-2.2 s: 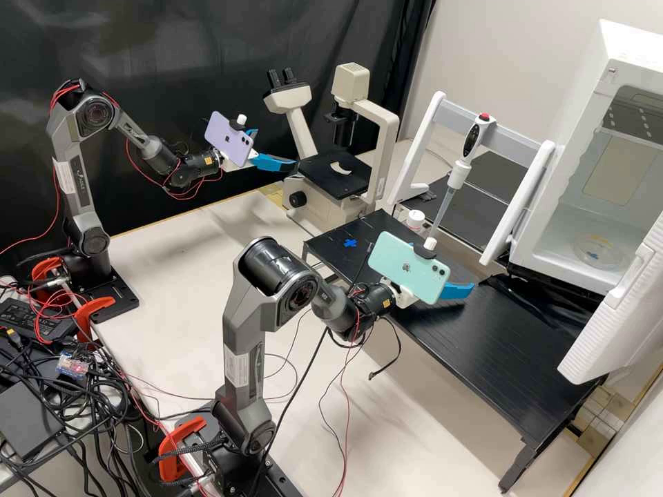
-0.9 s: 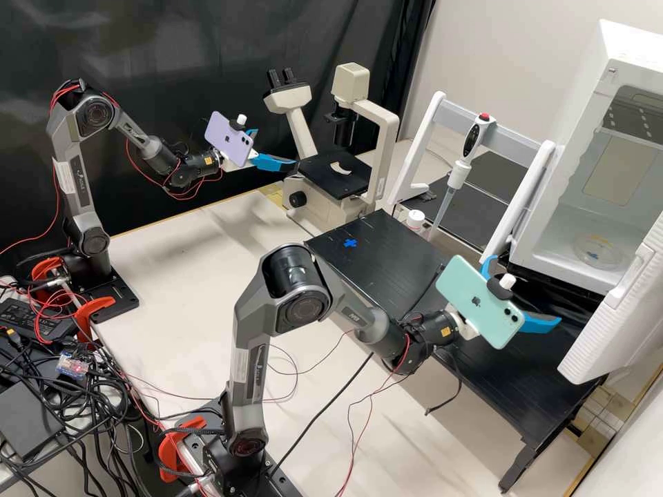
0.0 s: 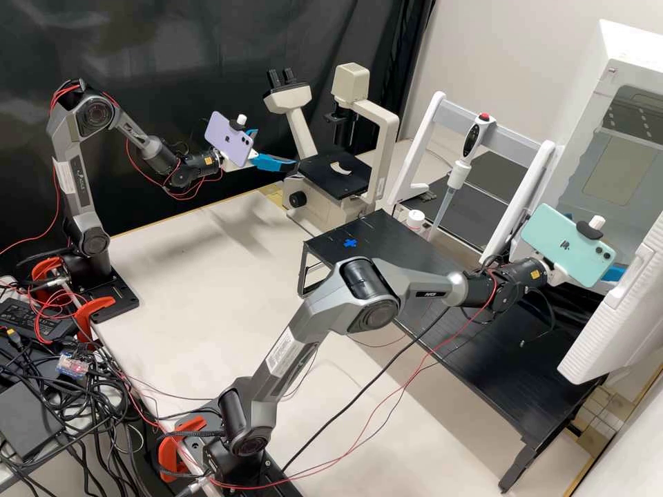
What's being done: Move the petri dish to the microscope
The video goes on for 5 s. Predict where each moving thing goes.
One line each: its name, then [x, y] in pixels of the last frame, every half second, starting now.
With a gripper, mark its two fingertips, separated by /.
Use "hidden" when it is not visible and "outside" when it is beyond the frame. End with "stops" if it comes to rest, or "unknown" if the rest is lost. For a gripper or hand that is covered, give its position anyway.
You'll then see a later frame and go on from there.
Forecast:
robot's right gripper: [640, 273]/[579, 223] [651, 274]/[589, 230] [650, 278]/[589, 235] [652, 276]/[588, 237] [659, 279]/[592, 240] outside/[599, 226] [657, 272]/[593, 226] [632, 274]/[569, 234] [623, 265]/[583, 239] [624, 266]/[584, 240] [628, 268]/[587, 242]

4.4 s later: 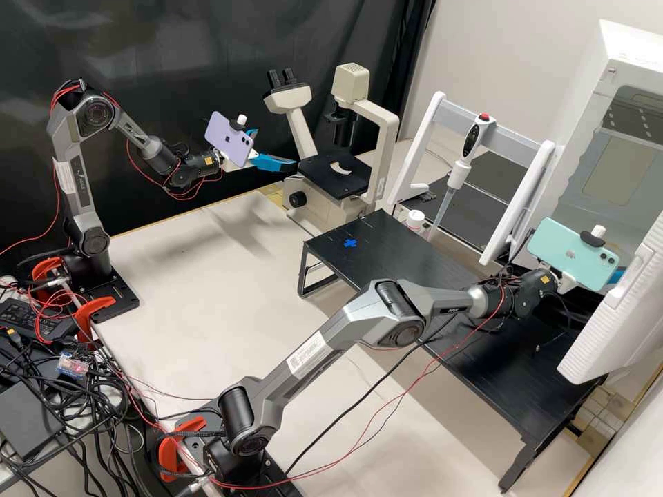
clear petri dish: [598, 252] hidden hidden hidden [580, 248] [538, 247] [458, 227] hidden hidden hidden hidden
robot's right gripper: [624, 266]/[584, 240] [628, 268]/[587, 241] [629, 269]/[588, 242] [629, 273]/[588, 245] [614, 265]/[569, 240] [573, 270]/[527, 246] [494, 245]/[448, 229] [393, 196]/[348, 194] [348, 165]/[306, 170] [364, 170]/[325, 170] [370, 173]/[333, 172]

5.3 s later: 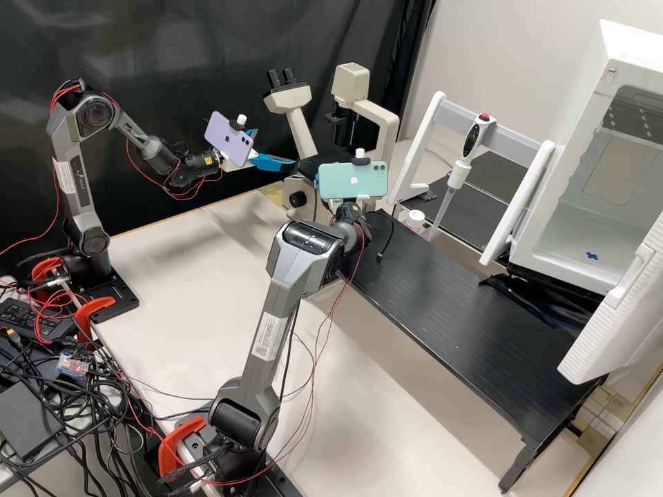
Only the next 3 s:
robot's right gripper: [362, 179]/[326, 177] [358, 174]/[322, 174] [361, 168]/[325, 168] [369, 170]/[315, 169] [370, 171]/[316, 170] [360, 175]/[305, 174] [363, 179]/[302, 180]

